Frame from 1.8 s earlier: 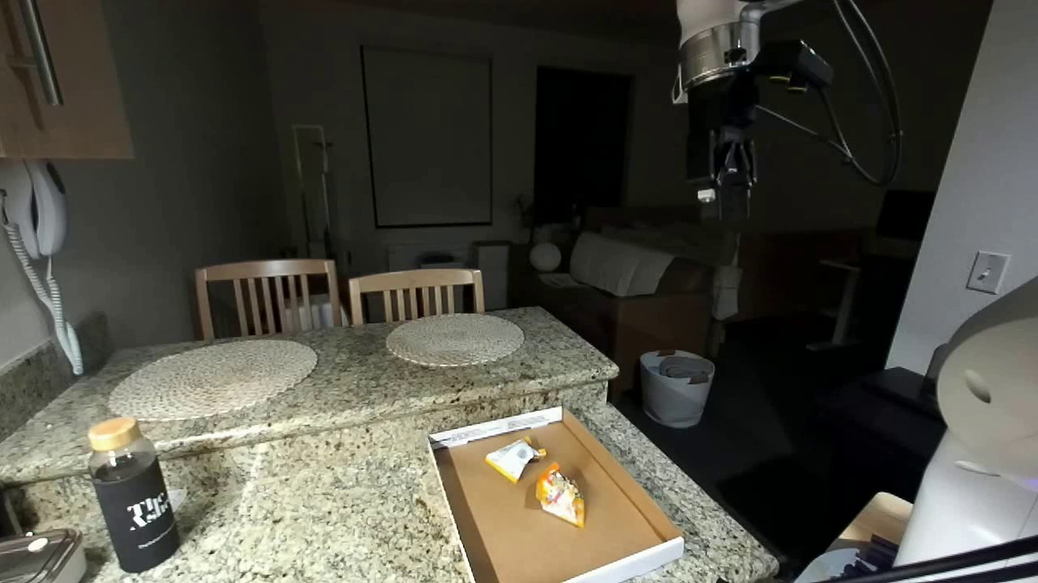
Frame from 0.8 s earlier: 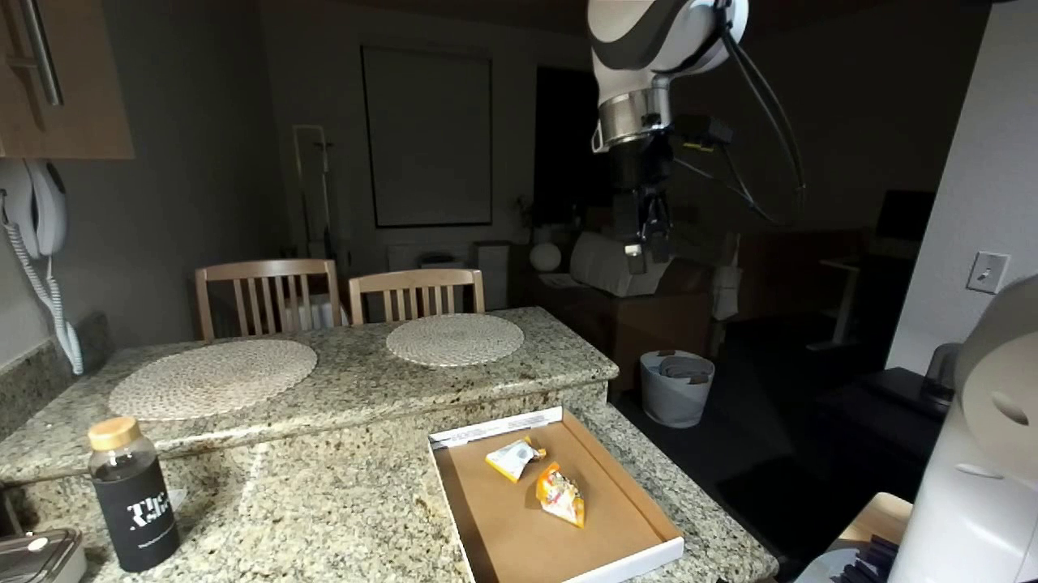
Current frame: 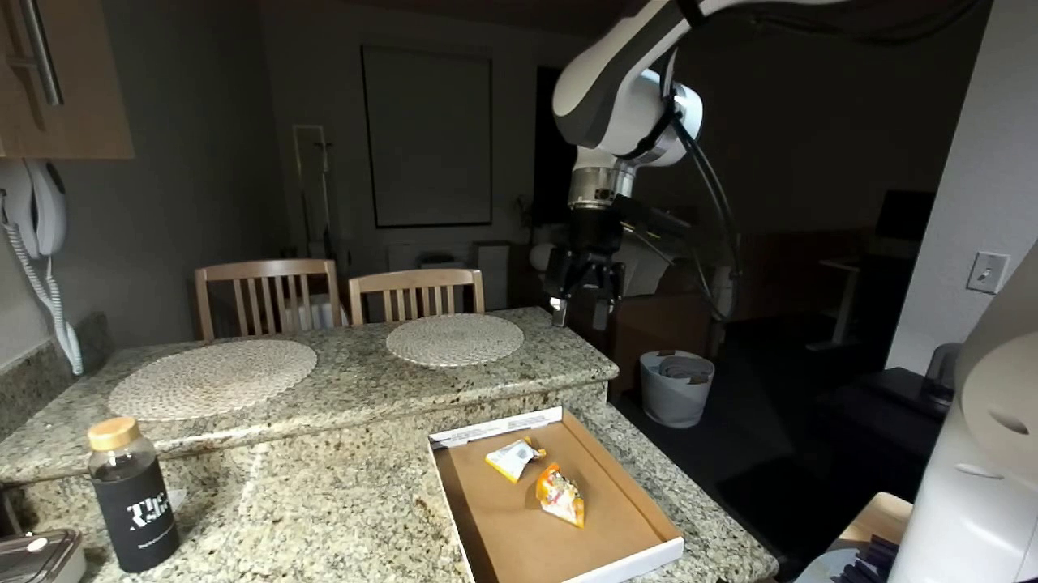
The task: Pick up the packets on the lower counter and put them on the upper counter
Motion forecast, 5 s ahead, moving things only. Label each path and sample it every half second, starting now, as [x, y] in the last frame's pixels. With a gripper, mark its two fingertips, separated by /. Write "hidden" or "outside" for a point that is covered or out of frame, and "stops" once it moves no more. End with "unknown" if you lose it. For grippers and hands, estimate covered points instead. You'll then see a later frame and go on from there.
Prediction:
orange snack packet: [560, 496] [560, 496] [560, 496] [560, 496] [560, 496] [560, 496] [560, 496] [560, 496] [556, 494] [555, 485] [543, 456]
gripper: [599, 330]/[561, 328] [558, 367]/[514, 362] [549, 439]/[502, 436] [570, 425]/[525, 419] [558, 418]/[513, 412] [582, 440]/[536, 433] [587, 478]/[539, 475] [572, 475]/[527, 472] [563, 492]/[538, 492] [552, 492]/[549, 492] [538, 456]/[537, 456]

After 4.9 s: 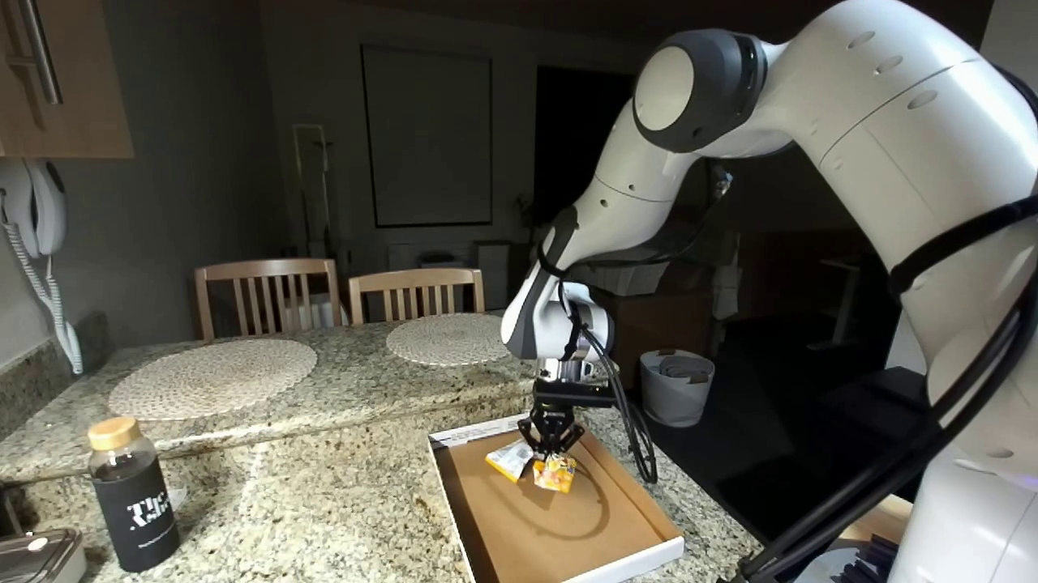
orange snack packet: [553, 471] [520, 409] [510, 348] [524, 316] [530, 320] [531, 324] [529, 322] [530, 317] [525, 314] [513, 312] [506, 308]
gripper: [547, 474]/[545, 474] [511, 401]/[509, 401] [499, 333]/[499, 332] [523, 298]/[515, 296] [531, 306]/[506, 300] [526, 313]/[489, 303] [526, 312]/[490, 302] [528, 304]/[497, 295] [524, 300]/[494, 291] [513, 300]/[500, 297] [502, 295]/[499, 294]

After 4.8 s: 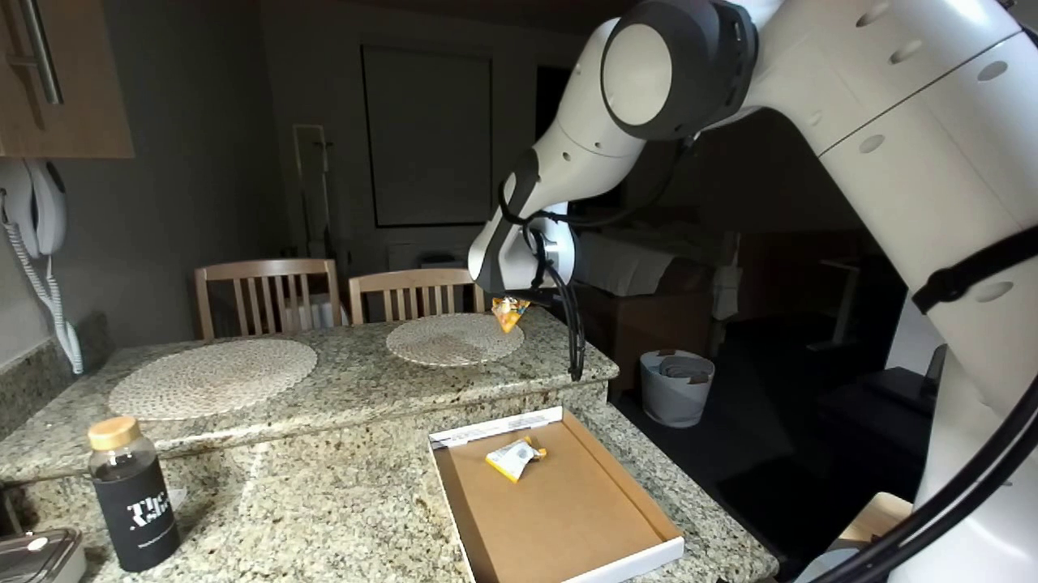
orange snack packet: [508, 311] [503, 305] [510, 316] [524, 323] [528, 325] [518, 325] [507, 325] [504, 330] [503, 345] [507, 352] [515, 350]
gripper: [506, 298]/[504, 298] [502, 292]/[488, 288] [506, 304]/[475, 293] [529, 312]/[493, 301] [528, 327]/[492, 320] [497, 335]/[459, 326] [499, 316]/[461, 303] [501, 315]/[465, 301] [495, 335]/[463, 320] [512, 347]/[482, 332] [532, 335]/[504, 324]

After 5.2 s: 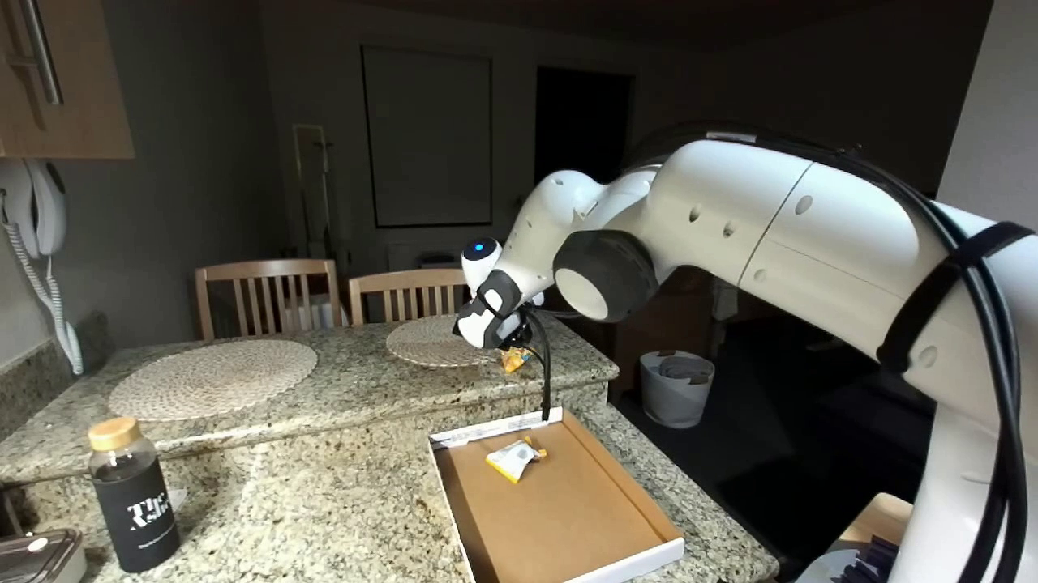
gripper: [521, 346]/[491, 337] [495, 347]/[462, 338] [498, 343]/[463, 332] [525, 367]/[487, 364] [566, 381]/[529, 393] [565, 382]/[529, 395] [552, 401]/[514, 411] [555, 430]/[514, 433] [550, 429]/[510, 432] [542, 439]/[503, 442] [529, 449]/[509, 451]

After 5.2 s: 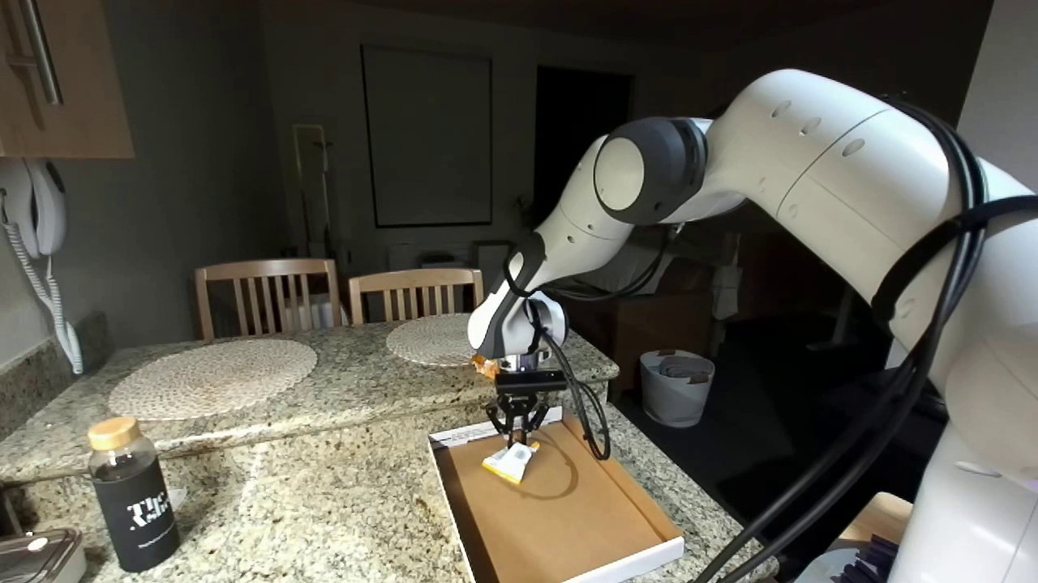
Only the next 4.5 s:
white and yellow snack packet: [511, 460] [510, 456] [505, 446] [482, 413] [458, 376] [456, 372] stops
gripper: [523, 449]/[511, 450] [519, 450]/[516, 451] [511, 434]/[507, 434] [489, 400]/[486, 400] [467, 350]/[465, 349] [474, 323]/[464, 320] [489, 332]/[462, 323] [543, 345]/[504, 346] [592, 376]/[554, 396] [608, 371]/[578, 398]

